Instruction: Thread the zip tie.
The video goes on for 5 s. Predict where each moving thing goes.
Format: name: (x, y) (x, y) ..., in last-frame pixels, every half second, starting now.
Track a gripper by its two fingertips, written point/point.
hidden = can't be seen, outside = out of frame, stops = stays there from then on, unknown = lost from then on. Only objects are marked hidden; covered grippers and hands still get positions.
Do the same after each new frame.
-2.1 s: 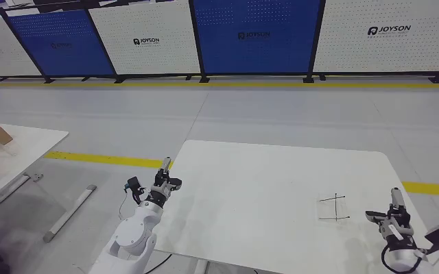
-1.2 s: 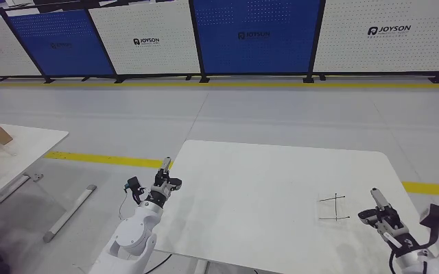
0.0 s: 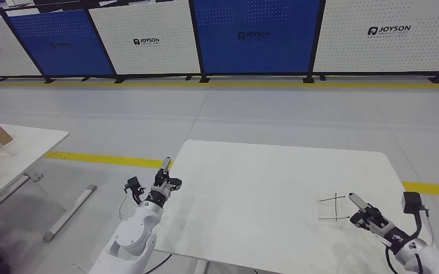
robot's right gripper: (351, 194)/(354, 214) (351, 194)/(354, 214) (327, 205)/(346, 221) (327, 205)/(346, 221) (341, 222)/(350, 226) (333, 219)/(345, 228) (357, 223)/(356, 231) (369, 217)/(369, 233) (364, 210)/(374, 228) (344, 200)/(362, 225) (344, 197)/(364, 222)

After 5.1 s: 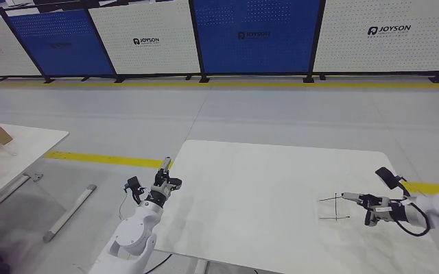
black zip tie: (335, 219) (335, 219) (335, 219) (335, 219) (335, 219) (335, 219) (334, 218) (334, 217) (336, 212) (338, 207) (325, 205)
robot's right gripper: (343, 194)/(365, 219) (335, 194)/(358, 219) (332, 200)/(355, 223) (338, 199)/(359, 223) (340, 206)/(356, 223) (342, 209)/(353, 221) (344, 213)/(350, 219) (347, 215)/(347, 215) (352, 206)/(353, 207) (353, 206)/(353, 206) (332, 202)/(332, 202)

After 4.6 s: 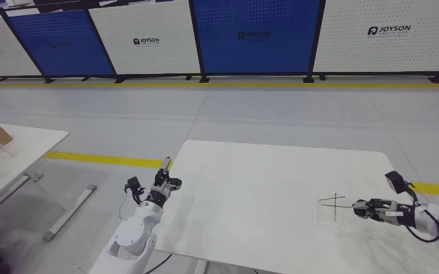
black zip tie: (338, 206) (322, 204) (310, 200) (299, 195) (292, 196) (288, 200) (284, 205) (282, 202) (276, 196) (272, 192) (269, 194)
robot's left gripper: (176, 179)/(167, 156) (176, 179)/(167, 156) (176, 179)/(167, 156) (176, 179)/(167, 156) (176, 179)/(167, 156) (176, 179)/(167, 156) (176, 179)/(167, 156) (176, 179)/(167, 156) (176, 179)/(167, 156) (178, 177)/(169, 151) (196, 188)/(193, 159)
robot's right gripper: (353, 206)/(353, 206) (328, 201)/(329, 201) (328, 201)/(328, 201) (307, 194)/(307, 194) (307, 192)/(307, 192) (298, 199)/(298, 199) (296, 201)/(296, 201) (294, 197)/(294, 196) (284, 189)/(284, 189) stops

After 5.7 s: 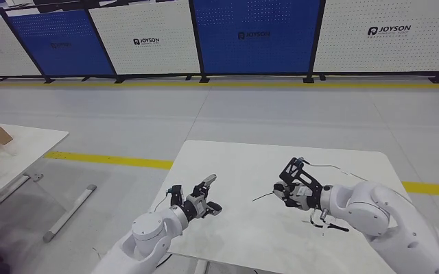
black zip tie: (265, 195) (265, 191) (265, 188) (261, 187) (256, 186) (256, 186) (256, 186) (256, 186) (256, 186) (256, 186) hidden
robot's left gripper: (218, 205)/(214, 172) (221, 208)/(217, 174) (234, 209)/(226, 170) (239, 210)/(230, 170) (245, 205)/(234, 164) (252, 206)/(242, 165) (251, 206)/(242, 166) (254, 209)/(246, 169) (256, 198)/(250, 174) (257, 195)/(253, 178) (257, 193)/(254, 182)
robot's right gripper: (273, 191)/(274, 191) (273, 191)/(273, 191) (270, 185)/(270, 185) (268, 185)/(268, 185) (258, 185)/(258, 184) stops

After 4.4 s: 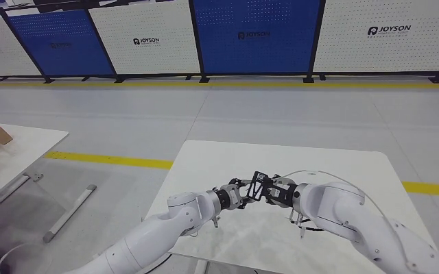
black zip tie: (256, 186) hidden hidden hidden (241, 180) (241, 182) (241, 184) (241, 185) (243, 186) (244, 185) (246, 188)
robot's left gripper: (257, 195)/(253, 178) (257, 193)/(254, 182) (256, 187)/(256, 187) (252, 185)/(252, 184) (242, 176)/(242, 176) (243, 179)/(243, 179) (238, 178)/(238, 178) (244, 182)/(244, 181) (244, 183)/(244, 183) (244, 181)/(244, 181) (247, 185)/(247, 185)
robot's right gripper: (258, 185)/(258, 184) (258, 185)/(258, 184) (258, 185)/(258, 184) (255, 195)/(264, 173) (269, 202)/(294, 171) (266, 202)/(288, 176) (274, 195)/(288, 185) (269, 195)/(282, 194) (267, 196)/(278, 195) (269, 193)/(273, 200) (267, 194)/(270, 202)

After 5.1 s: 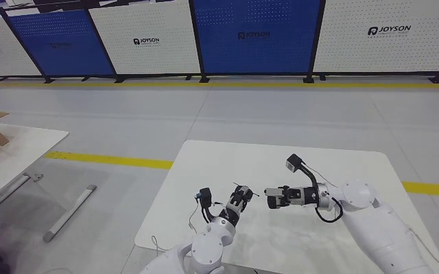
robot's left gripper: (247, 185)/(247, 185) (248, 186)/(248, 185) (247, 185)/(247, 185) (248, 186)/(248, 186) (248, 187)/(248, 187) (248, 187)/(248, 187) (247, 194)/(249, 181) (242, 196)/(249, 174) (231, 199)/(245, 180) (243, 206)/(250, 183) (245, 201)/(245, 176)
robot's right gripper: (266, 191)/(267, 200) (265, 191)/(266, 202) (262, 192)/(263, 200) (259, 192)/(261, 198) (257, 194)/(258, 198) (257, 197)/(257, 197) stops

